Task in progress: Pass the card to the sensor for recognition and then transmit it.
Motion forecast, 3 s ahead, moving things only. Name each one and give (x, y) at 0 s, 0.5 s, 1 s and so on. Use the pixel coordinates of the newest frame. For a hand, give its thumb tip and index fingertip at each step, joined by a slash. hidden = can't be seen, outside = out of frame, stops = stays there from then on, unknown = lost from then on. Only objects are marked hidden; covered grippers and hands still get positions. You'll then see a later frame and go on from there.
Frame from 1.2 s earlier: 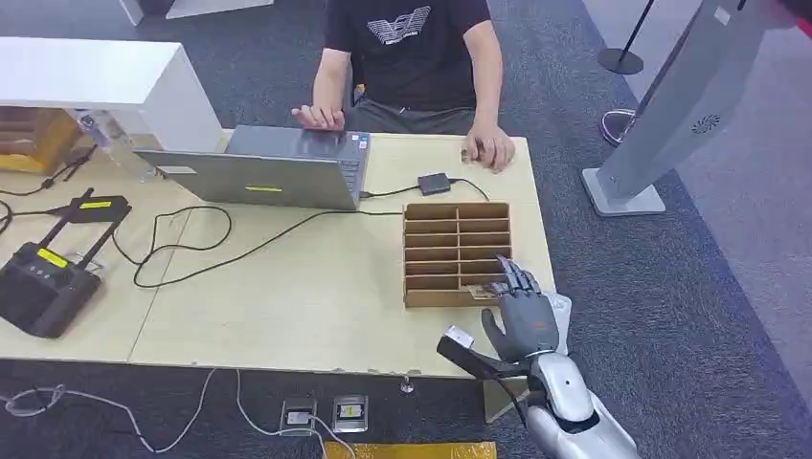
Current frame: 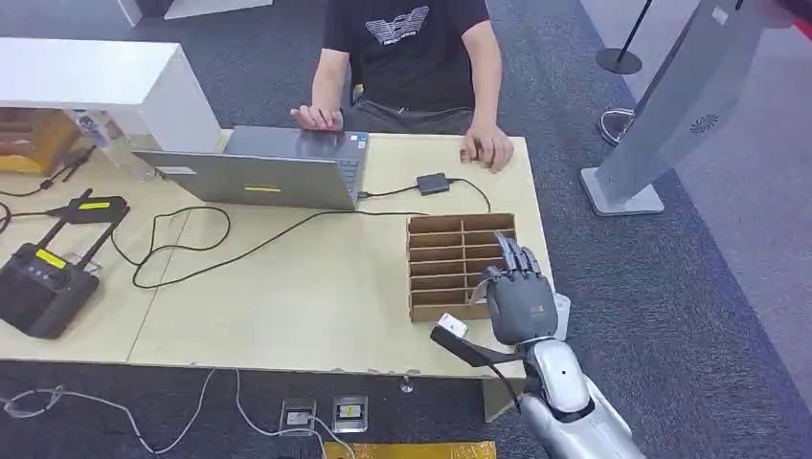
small card: (483, 290) (523, 131) (502, 128) (485, 133) (467, 137) (466, 133) (469, 126)
right robot hand: (491, 270)/(497, 233) (534, 108)/(553, 43) (524, 101)/(546, 46) (502, 109)/(523, 59) (480, 116)/(499, 73) (487, 105)/(505, 74) (502, 89)/(519, 71)
human hand on the right: (472, 157)/(486, 162) (472, 156)/(487, 162) (459, 99)/(475, 103) (456, 112)/(468, 119) (454, 125)/(461, 135) (461, 123)/(468, 133) (472, 116)/(479, 127)

